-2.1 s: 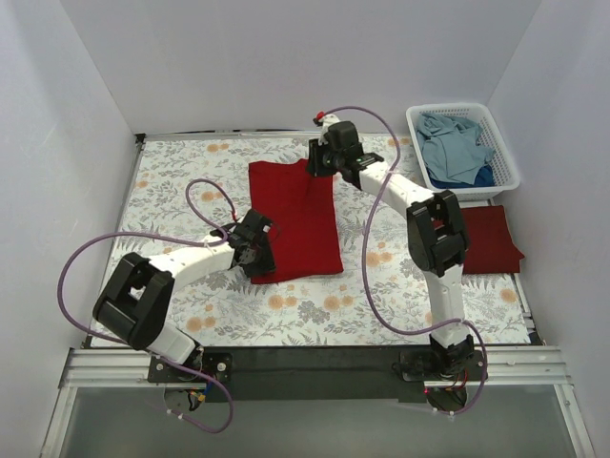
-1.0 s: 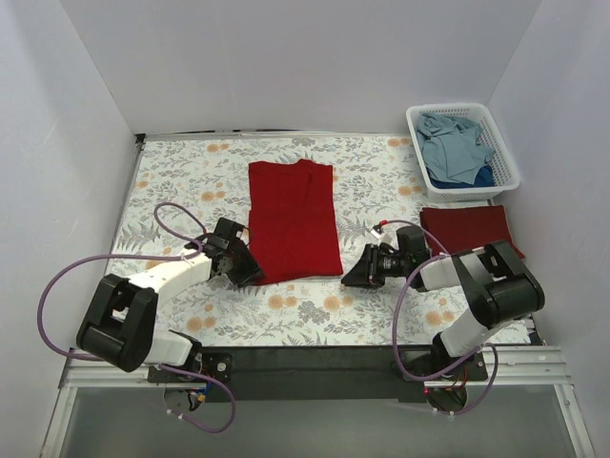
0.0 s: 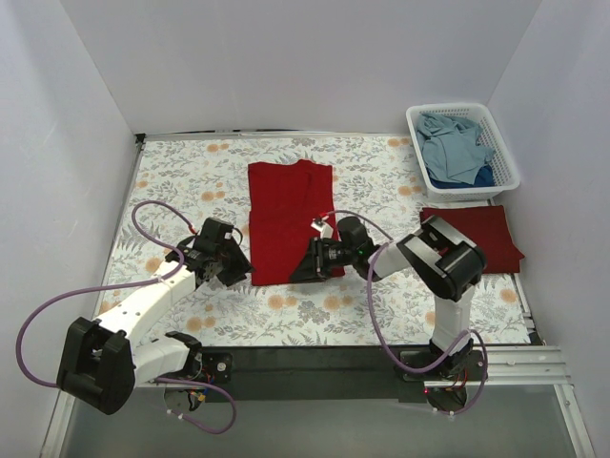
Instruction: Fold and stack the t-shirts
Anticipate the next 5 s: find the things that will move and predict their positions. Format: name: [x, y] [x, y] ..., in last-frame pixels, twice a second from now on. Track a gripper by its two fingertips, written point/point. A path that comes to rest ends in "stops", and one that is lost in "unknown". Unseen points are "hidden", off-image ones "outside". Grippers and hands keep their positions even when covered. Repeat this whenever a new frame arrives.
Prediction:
red t-shirt: [293, 223] [293, 223] [293, 223] [293, 223] [293, 223] [293, 223] [293, 223] [294, 238] [296, 265] [297, 290] [297, 286]
robot's left gripper: [245, 276]/[254, 270] [243, 274]/[256, 265] [239, 269]/[263, 258] [243, 275]/[267, 267] [241, 277]/[265, 269] [241, 276]/[265, 269] [244, 281]/[264, 276] [249, 283]/[262, 280] [258, 283]/[260, 283] [254, 367]/[257, 367] [257, 301]/[259, 300]
robot's right gripper: [290, 277]/[292, 278] [325, 273]/[327, 274] [330, 247]/[341, 246] [338, 277]/[351, 273] [337, 276]/[349, 272] [334, 275]/[345, 272] [337, 274]/[337, 274] [337, 274]/[337, 274] [336, 277]/[336, 277] [355, 360]/[355, 360] [338, 288]/[338, 288]

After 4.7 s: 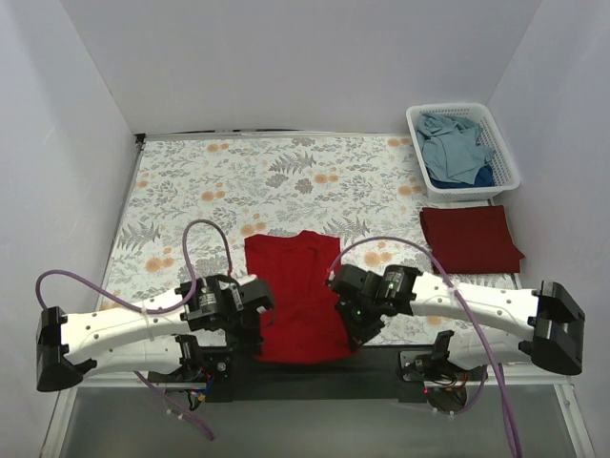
red t-shirt: [297, 299] [296, 273] [293, 257] [295, 255] [298, 253] stops
robot's left gripper: [258, 352]/[261, 352] [258, 269]/[260, 268] [249, 233]/[251, 231] [258, 236]/[261, 234] [250, 218]/[265, 212] [274, 225]/[279, 222] [262, 222]/[265, 218] [267, 246]/[273, 241] [252, 272]/[257, 266] [238, 270]/[251, 259] [240, 261]/[255, 250]
robot's right gripper: [352, 348]/[352, 348] [335, 266]/[335, 266] [333, 229]/[333, 229] [341, 230]/[341, 230] [342, 224]/[350, 222] [319, 231]/[323, 231] [333, 218]/[336, 219] [314, 263]/[317, 264] [322, 272]/[323, 275] [274, 268]/[277, 270] [284, 260]/[288, 262]

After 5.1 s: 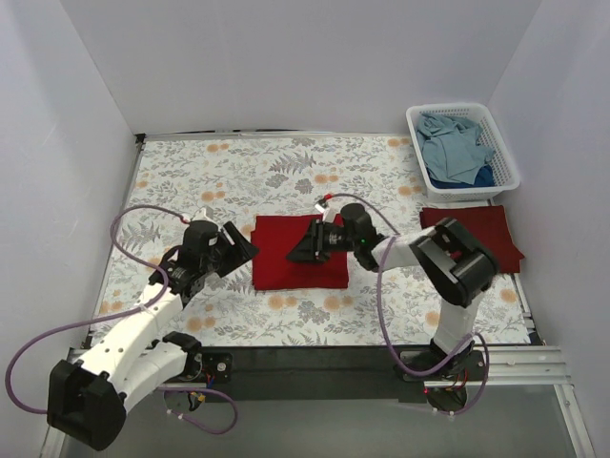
red t-shirt: [299, 251] [299, 251] [299, 251] [299, 251] [299, 251] [303, 251] [314, 251] [326, 251] [358, 248] [413, 239] [451, 235]
robot's left gripper: [242, 260]/[258, 249] [313, 258]/[333, 262] [329, 275]/[343, 284] [337, 276]/[350, 285] [340, 278]/[342, 279] [342, 275]/[344, 276] [343, 276]/[345, 278] [329, 266]/[350, 274] [219, 230]/[250, 222] [206, 244]/[236, 234] [206, 243]/[236, 233]
robot's right gripper: [286, 256]/[290, 258] [370, 234]/[391, 234] [387, 260]/[417, 260] [387, 267]/[416, 267] [383, 267]/[410, 269] [357, 254]/[374, 266] [331, 257]/[343, 266] [342, 268]/[342, 268] [403, 248]/[403, 248] [457, 234]/[457, 234] [492, 234]/[492, 234]

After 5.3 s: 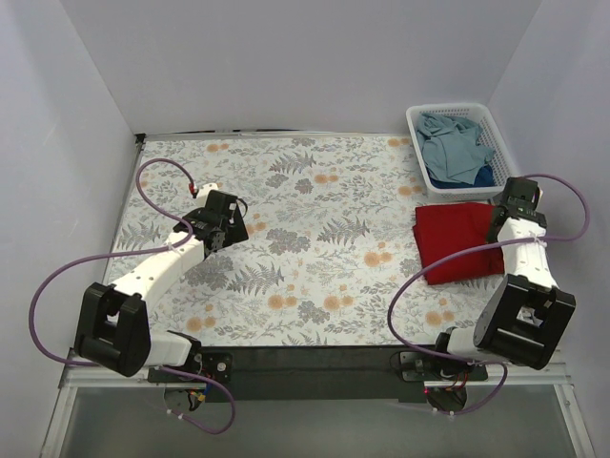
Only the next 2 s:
robot's left gripper: [206, 244]/[236, 234] [207, 245]/[237, 236] [208, 246]/[237, 236] [193, 223]/[223, 206] [179, 256]/[205, 238]
robot's right gripper: [503, 248]/[503, 248] [506, 251]/[514, 254] [520, 229]/[553, 247] [481, 209]/[522, 225] [471, 244]/[513, 253]

